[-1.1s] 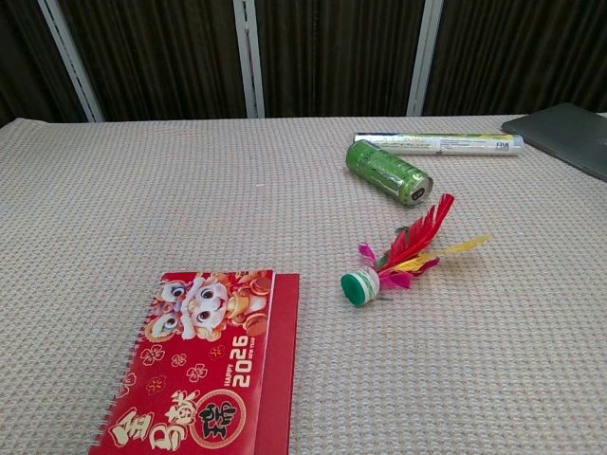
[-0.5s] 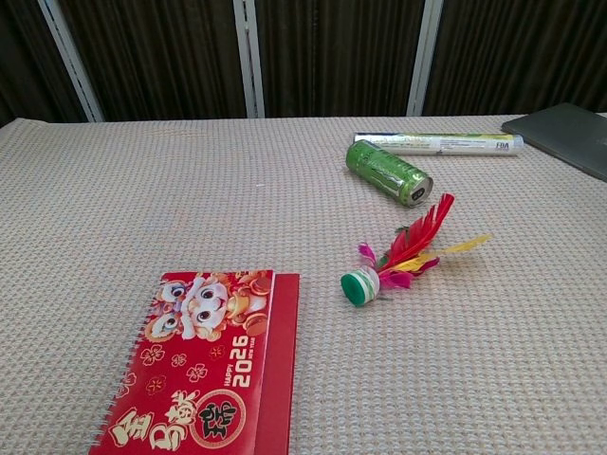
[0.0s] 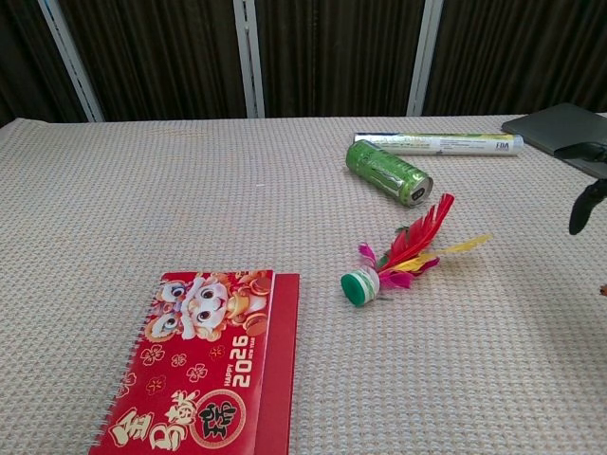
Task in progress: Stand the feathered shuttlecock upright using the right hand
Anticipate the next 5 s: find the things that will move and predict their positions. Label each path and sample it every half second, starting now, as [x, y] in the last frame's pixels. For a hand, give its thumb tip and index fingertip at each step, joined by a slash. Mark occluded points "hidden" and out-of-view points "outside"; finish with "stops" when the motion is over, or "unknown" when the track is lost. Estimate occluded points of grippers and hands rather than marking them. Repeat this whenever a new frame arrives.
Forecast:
colorful feathered shuttlecock: [402, 256] [402, 256] [402, 256] [402, 256] [400, 254] [395, 250] [390, 241] [427, 202] [407, 237] [412, 268] [381, 256]
five-fingered robot hand: [601, 290]/[574, 232] [546, 269]/[524, 224] [506, 258]/[488, 220] [473, 251]/[460, 223] [463, 241]/[460, 232] [459, 233]/[459, 227] [456, 210]/[457, 205] [456, 181]/[454, 172] [452, 215]/[451, 206] [462, 275]/[459, 265] [509, 256]/[420, 125]

